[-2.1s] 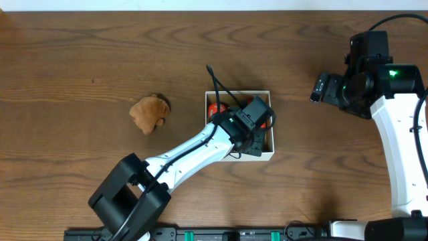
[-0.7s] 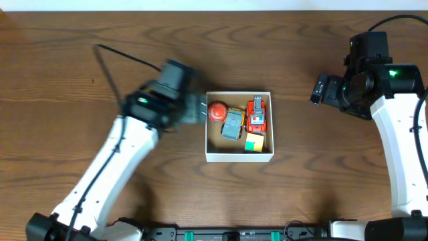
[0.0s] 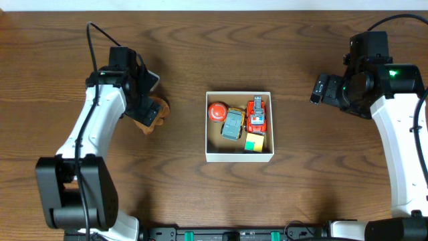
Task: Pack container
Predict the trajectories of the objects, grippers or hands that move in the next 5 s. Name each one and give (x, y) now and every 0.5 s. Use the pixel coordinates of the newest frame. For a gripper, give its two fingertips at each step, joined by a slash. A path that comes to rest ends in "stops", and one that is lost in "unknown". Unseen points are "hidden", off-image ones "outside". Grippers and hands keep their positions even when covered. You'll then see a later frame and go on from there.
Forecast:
brown plush toy: (150, 114) (150, 114) (175, 116) (199, 117) (224, 119) (230, 126) (237, 134) (241, 139) (238, 143) stops
robot's left gripper: (123, 99)/(150, 116) (135, 108)/(155, 122) (143, 113)/(147, 116) (155, 102)/(160, 106) (215, 113)/(218, 119) (231, 137)/(233, 142) (228, 131)/(234, 152) (227, 117)/(237, 147) (241, 118)/(242, 121) (242, 133)/(243, 133) (243, 144)/(244, 144)

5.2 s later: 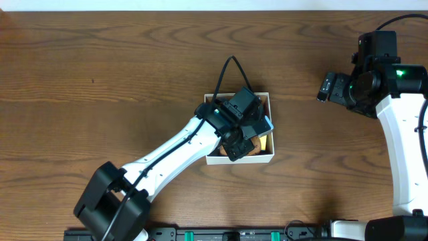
brown plush toy: (240, 143) (239, 143) (235, 143) (230, 143) (226, 141) stops
robot's left gripper: (244, 147)/(244, 148) (243, 153)/(243, 153) (240, 156)/(240, 156) (222, 152)/(222, 152) (221, 150)/(222, 150) (216, 130)/(217, 130) (223, 134)/(224, 134) (234, 147)/(234, 147) (234, 149)/(235, 149) (224, 126)/(238, 142) (222, 127)/(222, 128)

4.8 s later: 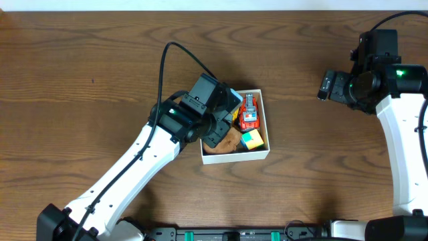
brown plush toy: (223, 141) (225, 142) (223, 149) (221, 160) (221, 164) (218, 158) (214, 147) (209, 137) stops
white cardboard box: (233, 126) (233, 126) (233, 132) (232, 142) (232, 146) (230, 141) (227, 134) (224, 126) stops
yellow and grey toy truck: (229, 114) hidden hidden hidden (225, 135) (224, 130) (224, 122) (223, 113) stops
red toy fire truck: (249, 112) (249, 112) (248, 117) (246, 127) (245, 131) (245, 128) (245, 123) (245, 118) stops
multicoloured puzzle cube: (252, 140) (253, 139) (254, 145) (253, 157) (252, 162) (249, 159) (244, 153) (239, 148) stops
robot's left gripper: (216, 121)/(225, 130) (224, 134)/(225, 134) (246, 176)/(246, 176) (238, 167)/(239, 168) (231, 147)/(231, 148) (215, 127)/(216, 128) (219, 116)/(219, 116) (217, 95)/(218, 95) (217, 95)/(217, 95) (176, 73)/(206, 91) (98, 64)/(135, 63)
robot's right gripper: (323, 90)/(358, 100) (323, 90)/(358, 100) (323, 90)/(358, 100) (323, 91)/(358, 101) (324, 91)/(357, 101) (324, 91)/(357, 100) (324, 92)/(357, 101) (324, 92)/(357, 101) (324, 92)/(357, 101) (323, 84)/(358, 90) (312, 38)/(350, 37)

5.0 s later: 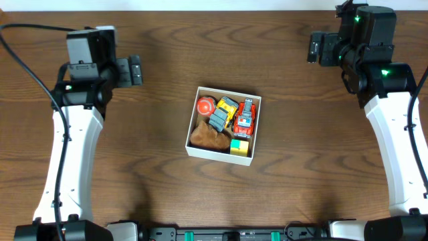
robot's left gripper: (98, 64)/(135, 63) (89, 79)/(128, 75) (98, 100)/(140, 99) (98, 101)/(140, 100) (101, 103)/(142, 103) (103, 103)/(143, 103) (104, 103)/(143, 103) (106, 104)/(145, 103) (107, 105)/(146, 105) (106, 127)/(145, 127) (111, 126)/(148, 126)
robot's right gripper: (312, 38)/(350, 37) (316, 61)/(355, 62) (323, 122)/(361, 127) (321, 127)/(357, 132) (319, 130)/(355, 134) (321, 129)/(358, 132) (315, 134)/(353, 134) stops

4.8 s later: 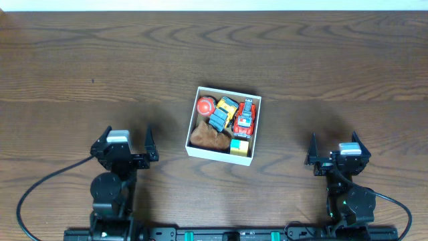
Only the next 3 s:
robot's left gripper: (111, 127)/(148, 126) (107, 126)/(146, 126) (121, 133)/(157, 137) stops

